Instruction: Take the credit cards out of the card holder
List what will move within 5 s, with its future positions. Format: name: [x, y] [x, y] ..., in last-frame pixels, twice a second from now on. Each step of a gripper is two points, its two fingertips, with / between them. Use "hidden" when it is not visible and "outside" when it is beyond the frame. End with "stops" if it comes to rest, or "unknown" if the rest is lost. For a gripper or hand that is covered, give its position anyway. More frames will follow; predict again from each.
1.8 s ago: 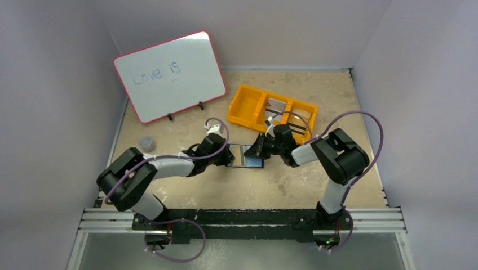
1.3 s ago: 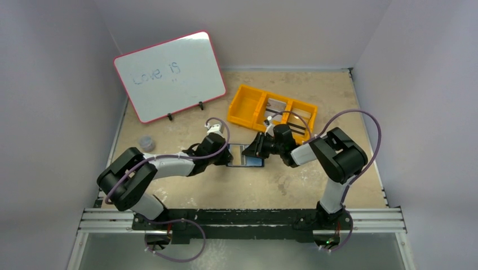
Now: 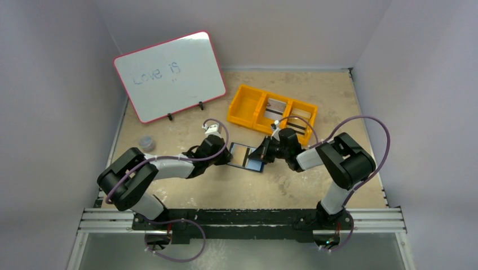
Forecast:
gold card with black stripe: [242, 156] [243, 157] [243, 156] [252, 154] [277, 125] [311, 101] [302, 113] [295, 119] [297, 114] stops
left gripper: [232, 155]/[229, 160] [233, 155]/[230, 160] [232, 155]/[229, 160] [228, 157]/[225, 161] [226, 158]/[223, 162] [227, 157]/[225, 162] [227, 156]/[225, 161] [223, 154]/[220, 160] stops
right gripper: [248, 156]/[250, 158] [247, 156]/[250, 159] [247, 154]/[249, 157] [257, 151]/[258, 154] [280, 124]/[282, 128] [311, 99]/[313, 102] [302, 108]/[305, 111] [294, 113]/[298, 116] [297, 109]/[300, 112] stops

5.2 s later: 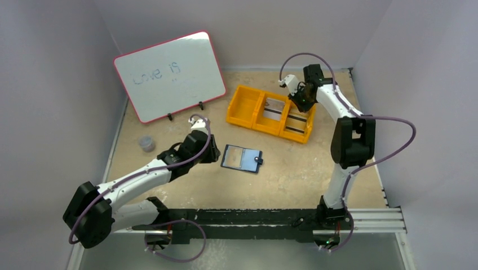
blue card holder: [242, 159] [242, 159] [241, 159] [240, 159] [240, 159] [247, 159] [252, 160] [252, 160] [252, 161] [246, 161] [239, 161]
left gripper: [220, 152]/[217, 159] [212, 147]/[211, 155] [188, 145]/[190, 155] [186, 146]/[188, 156] [190, 147]/[191, 158] [205, 150]/[205, 159] [223, 150]/[220, 158] [239, 151]/[234, 157] [245, 153]/[239, 159] [241, 153]/[236, 161] [237, 154]/[233, 165]
right gripper: [297, 106]/[303, 111] [268, 99]/[275, 112] [217, 151]/[221, 166] [219, 156]/[222, 166] [223, 159]/[227, 166] [237, 158]/[241, 165] [248, 158]/[251, 164] [249, 159]/[253, 164] [249, 158]/[255, 164] [253, 156]/[257, 162] [255, 155]/[258, 161]

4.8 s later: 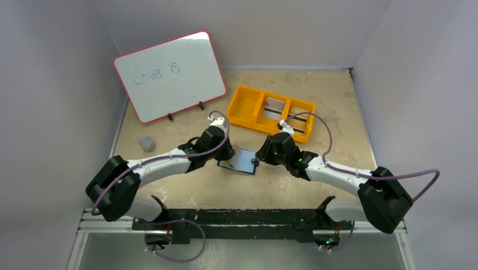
left gripper: [235, 153]/[231, 164] [242, 157]/[236, 166] [243, 157]/[237, 164] [246, 157]/[240, 163] [254, 157]/[248, 164] [262, 163]/[258, 172] [258, 162]/[254, 171] [250, 158]/[246, 168] [242, 155]/[238, 164] stops
right gripper: [256, 154]/[258, 160] [252, 155]/[258, 163] [255, 158]/[258, 165] [259, 163]/[261, 169] [265, 166]/[267, 170] [266, 162]/[270, 166] [263, 156]/[267, 160] [259, 150]/[263, 154] [254, 144]/[259, 148] [249, 150]/[254, 154] [246, 153]/[252, 157]

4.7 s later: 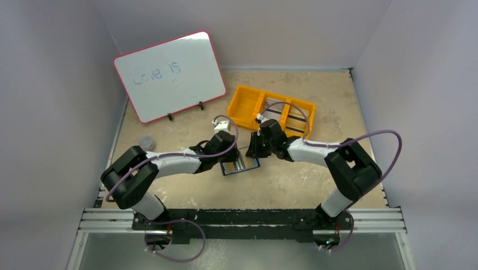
gold card with black stripe: [246, 158] [246, 159] [245, 159] [245, 158] [244, 159] [242, 160] [239, 161] [237, 163] [235, 164] [236, 164] [240, 163]
left gripper: [239, 154]/[236, 163] [240, 154]/[237, 162] [240, 154]/[237, 161] [236, 154]/[234, 159] [236, 155]/[234, 159] [234, 156]/[232, 161] [231, 158]/[229, 162] [230, 158]/[228, 163] [228, 159]/[227, 164] [230, 159]/[228, 164] [233, 159]/[231, 163]

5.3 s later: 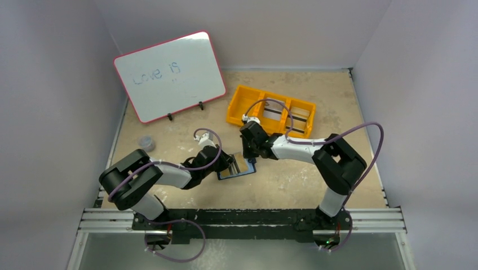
gold card with black stripe: [240, 163] [240, 163] [236, 162] [232, 163] [224, 165] [220, 154] [225, 139] [234, 133] [238, 131] [252, 117] [276, 117]
left gripper: [233, 159]/[231, 163] [233, 159]/[231, 163] [230, 159]/[229, 163] [226, 160]/[225, 163] [220, 162]/[219, 165] [216, 151]/[215, 154] [220, 135]/[219, 138] [229, 129]/[228, 132] [233, 128]/[232, 131] [232, 125]/[222, 140] [228, 128]/[220, 142]
right gripper: [245, 156]/[252, 161] [241, 157]/[249, 162] [237, 157]/[245, 162] [236, 157]/[245, 162] [237, 157]/[246, 161] [241, 151]/[250, 157] [234, 136]/[249, 143] [236, 134]/[242, 138] [240, 131]/[241, 134] [253, 117]/[255, 120] [277, 114]/[280, 117]

